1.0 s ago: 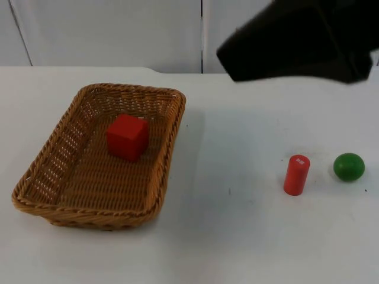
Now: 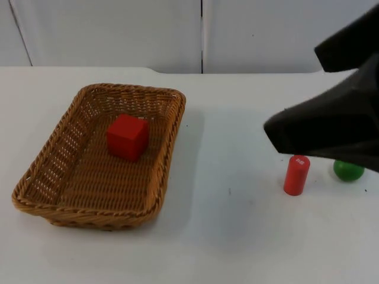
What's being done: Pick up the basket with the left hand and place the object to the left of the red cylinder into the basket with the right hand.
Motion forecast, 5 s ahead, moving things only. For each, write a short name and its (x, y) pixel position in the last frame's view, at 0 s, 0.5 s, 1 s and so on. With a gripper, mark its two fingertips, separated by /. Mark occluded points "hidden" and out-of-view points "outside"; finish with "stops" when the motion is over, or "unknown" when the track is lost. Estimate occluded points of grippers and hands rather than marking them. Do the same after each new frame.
robot's right gripper: (298, 115)/(333, 58) (340, 98)/(371, 39) outside outside outside outside outside outside outside stops

